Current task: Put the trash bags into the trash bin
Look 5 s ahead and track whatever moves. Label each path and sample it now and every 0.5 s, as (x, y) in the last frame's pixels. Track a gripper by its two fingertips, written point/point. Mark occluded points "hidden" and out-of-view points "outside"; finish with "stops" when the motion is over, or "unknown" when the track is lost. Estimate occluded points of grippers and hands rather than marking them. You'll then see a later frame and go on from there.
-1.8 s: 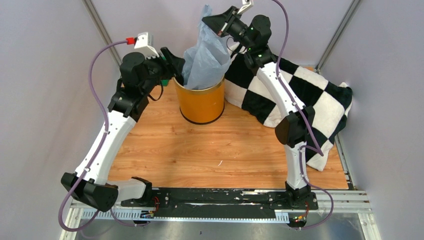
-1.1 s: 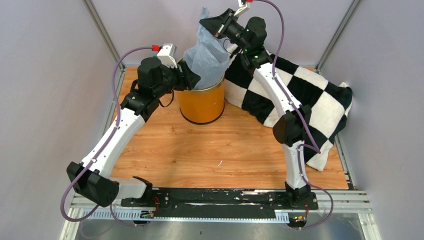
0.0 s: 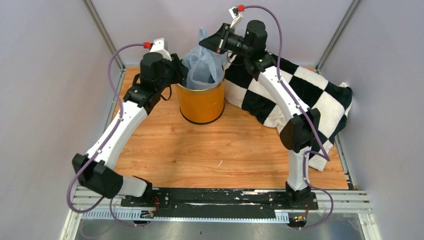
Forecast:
translucent blue trash bag: (203, 65) (202, 66) (202, 66) (203, 65) (204, 66) (209, 74) (213, 91) stops
orange trash bin: (200, 89) (200, 89) (200, 89) (200, 89) (200, 90) (205, 97) (211, 110) stops
robot's left gripper: (179, 70)/(188, 69) (177, 66)/(189, 65) (178, 60)/(190, 58) (155, 65)/(167, 57) (169, 65)/(177, 59) (173, 75)/(181, 70) (174, 88)/(186, 81) (173, 81)/(188, 73) (201, 85)/(207, 77) (204, 79)/(208, 71) (209, 73)/(210, 71)
robot's right gripper: (199, 43)/(199, 43) (187, 49)/(188, 48) (195, 51)/(200, 49) (219, 68)/(228, 68) (221, 74)/(227, 75) (225, 78)/(230, 79) (230, 92)/(237, 92) (236, 90)/(248, 89) (224, 81)/(234, 78) (221, 80)/(231, 78) (219, 79)/(230, 76)

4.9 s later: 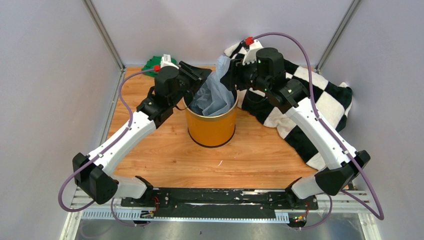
translucent blue trash bag: (213, 91) (212, 93) (211, 94) (212, 92) (214, 91) (214, 96) (213, 102) (212, 103) (210, 101) stops
robot's left gripper: (207, 75)/(210, 70) (207, 73)/(207, 73) (190, 79)/(190, 79) (173, 85)/(173, 85) (166, 81)/(166, 81) (164, 97)/(165, 97) (166, 114)/(166, 114) (169, 116)/(169, 116) (163, 101)/(163, 101) (163, 96)/(163, 96) (163, 95)/(163, 95)
robot's right gripper: (221, 80)/(231, 77) (215, 70)/(228, 67) (220, 73)/(220, 73) (250, 77)/(250, 77) (264, 79)/(264, 79) (266, 96)/(266, 96) (265, 111)/(265, 111) (258, 112)/(258, 112) (251, 105)/(260, 104) (253, 102)/(267, 99) (218, 98)/(228, 86)

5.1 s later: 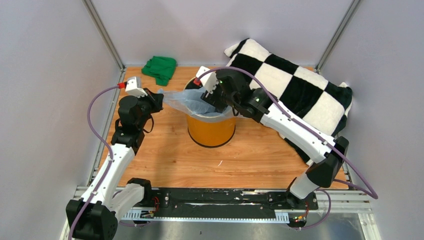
robot's left gripper: (162, 94)/(162, 94) (162, 94)/(163, 93) (162, 92)/(162, 92) (164, 93)/(164, 93) (166, 97)/(167, 96) (168, 106)/(168, 106) (171, 109)/(171, 109) stops
robot's right gripper: (214, 98)/(222, 84) (212, 89)/(215, 83) (210, 73)/(210, 73) (210, 65)/(210, 65) (212, 67)/(212, 67) (215, 69)/(216, 68) (217, 64)/(230, 60) (245, 81)/(257, 81) (250, 95)/(260, 96) (242, 99)/(249, 102) (246, 103)/(246, 103)

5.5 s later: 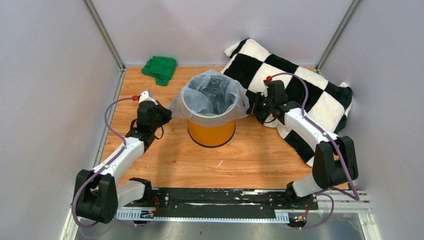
orange trash bin: (211, 110) (211, 110) (211, 110) (211, 110) (211, 110) (211, 106) (211, 101) stops
robot's left gripper: (170, 111)/(170, 111) (172, 114)/(172, 114) (171, 120)/(171, 120) (174, 125)/(174, 125) (175, 130)/(176, 130) (176, 128)/(176, 128) (174, 128)/(175, 128) (168, 128)/(174, 126) (165, 126)/(176, 122) (161, 126)/(178, 120) (161, 131)/(179, 124)
robot's right gripper: (247, 112)/(247, 112) (246, 115)/(246, 115) (245, 121)/(245, 121) (247, 127)/(247, 127) (249, 128)/(249, 128) (255, 124)/(255, 124) (254, 124)/(254, 124) (251, 119)/(256, 119) (251, 110)/(260, 110) (235, 79)/(245, 76) (204, 83)/(211, 80)

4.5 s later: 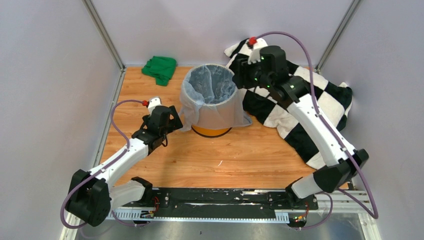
translucent blue trash bag: (213, 99) (213, 99) (213, 99) (212, 101) (212, 104) (213, 107) (213, 109) (214, 109) (214, 112) (215, 115) (213, 111)
orange trash bin: (211, 101) (211, 101) (211, 101) (211, 102) (212, 105) (213, 108) (213, 109) (214, 111) (215, 114) (215, 118) (215, 119)
robot's left gripper: (160, 126)/(178, 120) (161, 131)/(179, 124) (162, 132)/(178, 124) (164, 134)/(181, 126) (165, 134)/(182, 127) (165, 134)/(182, 127) (167, 133)/(184, 126) (169, 133)/(185, 127) (169, 132)/(185, 125) (169, 132)/(185, 126) (169, 135)/(185, 130)
robot's right gripper: (233, 79)/(243, 76) (204, 85)/(210, 81) (204, 104)/(212, 98) (207, 113)/(215, 108) (211, 120)/(219, 115) (214, 128)/(222, 122) (215, 129)/(222, 124) (214, 131)/(222, 125) (218, 136)/(225, 131) (220, 142)/(227, 136) (217, 145)/(224, 140)

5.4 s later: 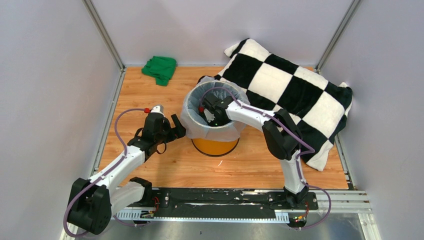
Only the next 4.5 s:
robot's left gripper: (169, 135)/(185, 130) (168, 135)/(184, 129) (162, 131)/(179, 126) (159, 128)/(177, 123) (162, 127)/(180, 123) stops
robot's right gripper: (216, 146)/(224, 141) (216, 146)/(223, 141) (216, 146)/(223, 141) (216, 146)/(223, 141) (215, 145)/(223, 140) (215, 143)/(223, 137) (216, 141)/(224, 135) (217, 139)/(224, 134) (216, 136)/(224, 130) (217, 132)/(225, 126)

